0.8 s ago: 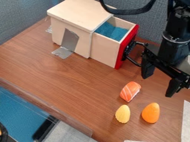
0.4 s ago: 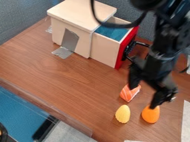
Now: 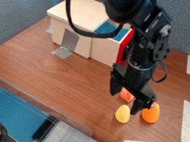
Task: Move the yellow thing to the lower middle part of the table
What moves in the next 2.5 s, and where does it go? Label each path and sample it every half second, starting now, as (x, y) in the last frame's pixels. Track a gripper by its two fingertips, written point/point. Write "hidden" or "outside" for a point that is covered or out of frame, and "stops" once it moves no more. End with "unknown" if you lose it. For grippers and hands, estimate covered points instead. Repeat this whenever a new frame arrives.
yellow toy corn: (123, 114) (123, 113) (126, 107) (124, 95) (95, 75) (79, 77)
black robot gripper: (113, 95)/(132, 114) (113, 106)/(131, 124) (116, 103)/(132, 117) (115, 93)/(128, 103) (86, 75)/(97, 82) (70, 78)/(80, 83)

